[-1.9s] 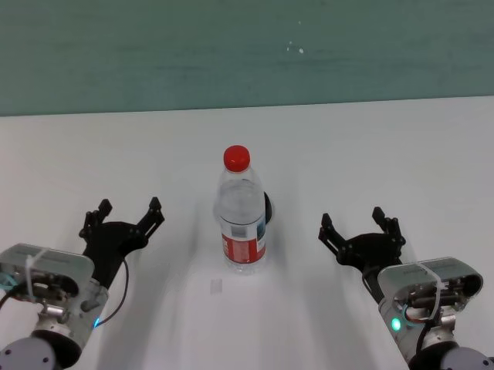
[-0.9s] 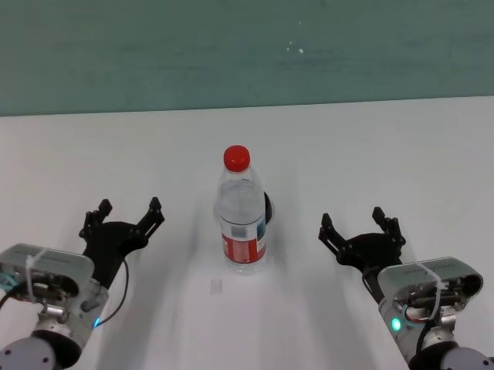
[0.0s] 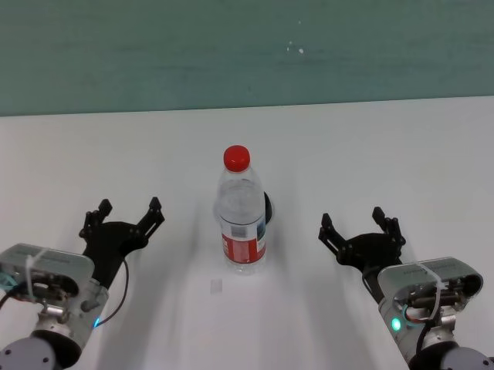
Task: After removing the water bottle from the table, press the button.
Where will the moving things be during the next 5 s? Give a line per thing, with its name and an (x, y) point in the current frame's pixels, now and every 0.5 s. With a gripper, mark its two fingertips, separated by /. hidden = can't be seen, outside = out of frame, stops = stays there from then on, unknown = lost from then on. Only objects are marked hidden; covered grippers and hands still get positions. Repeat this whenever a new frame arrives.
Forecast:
left gripper: (106, 201)/(154, 199) (106, 201)/(154, 199) (106, 201)/(154, 199) (106, 202)/(155, 200) (108, 203)/(156, 201) (103, 205)/(152, 204) (114, 208)/(162, 212) (133, 212)/(180, 221) (149, 213)/(195, 224) (159, 212)/(206, 224) (169, 209)/(215, 222)

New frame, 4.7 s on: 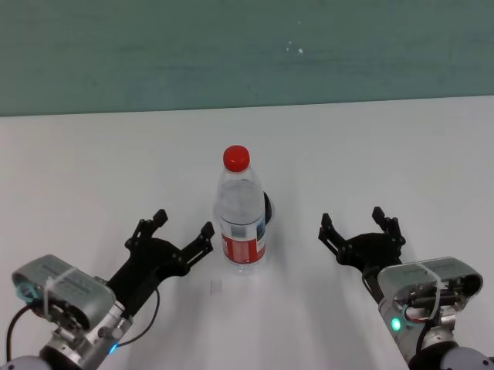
left gripper: (163, 211)/(209, 224) (174, 207)/(219, 220) (175, 205)/(220, 219) (168, 204)/(214, 217) (138, 204)/(187, 215) (114, 201)/(164, 210) (99, 193)/(149, 203) (84, 184)/(134, 195) (100, 183)/(147, 194) (107, 192)/(154, 202) (105, 190)/(152, 200)

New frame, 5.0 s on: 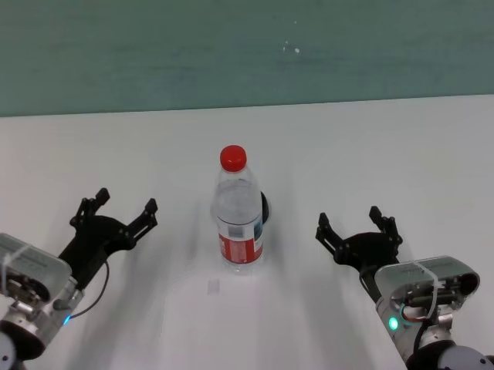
right gripper: (323, 214)/(374, 208) (329, 213)/(380, 206) (313, 213)/(365, 204) (290, 218)/(342, 204) (275, 224)/(325, 208) (261, 231)/(310, 213) (247, 238)/(295, 217) (240, 235)/(287, 214) (233, 231)/(280, 210) (227, 227)/(273, 206) (224, 223)/(268, 201)

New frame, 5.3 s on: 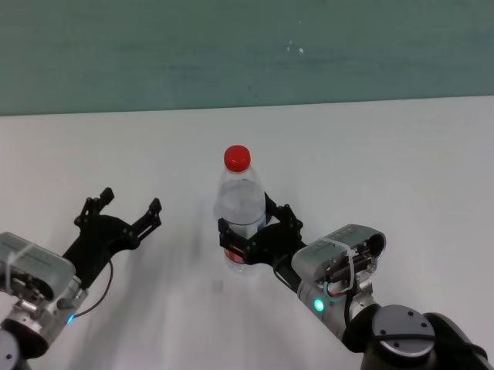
clear water bottle with red cap: (241, 211) (242, 211) (243, 210) (244, 209) (244, 209) (249, 202) (262, 186) (302, 174) (342, 162) (377, 155) (390, 172)
right gripper: (222, 220)/(265, 198) (220, 218)/(264, 197) (222, 216)/(265, 198) (223, 215)/(264, 199) (224, 214)/(264, 201) (230, 207)/(269, 195) (243, 190)/(283, 181) (283, 178)/(323, 172) (323, 165)/(364, 163) (357, 158)/(399, 159) (369, 173)/(410, 177)

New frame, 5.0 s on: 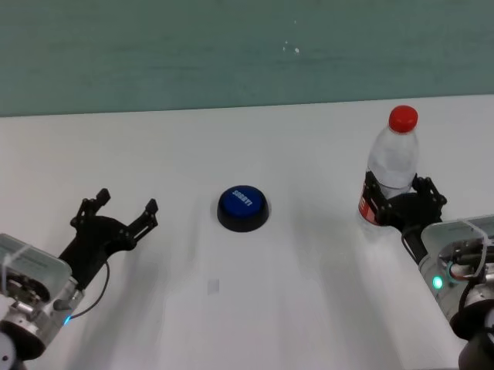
clear water bottle with red cap: (390, 172) (391, 186) (394, 189) (398, 190) (398, 193) stops
right gripper: (369, 173)/(410, 177) (370, 185)/(411, 190) (375, 188)/(415, 192) (378, 188)/(418, 193) (371, 189)/(425, 183) (371, 190)/(424, 185) (371, 194)/(425, 189) (372, 203)/(428, 198) (365, 217)/(422, 212) (345, 222)/(399, 214) (321, 211)/(373, 199)

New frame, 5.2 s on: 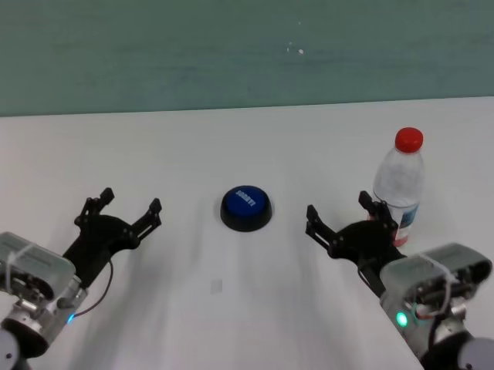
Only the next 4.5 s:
right gripper: (311, 207)/(363, 193) (300, 192)/(350, 178) (288, 178)/(336, 164) (274, 165)/(320, 150) (258, 156)/(302, 141) (248, 166)/(290, 150) (247, 181)/(288, 164) (251, 195)/(291, 173) (253, 203)/(292, 179) (250, 203)/(290, 182)

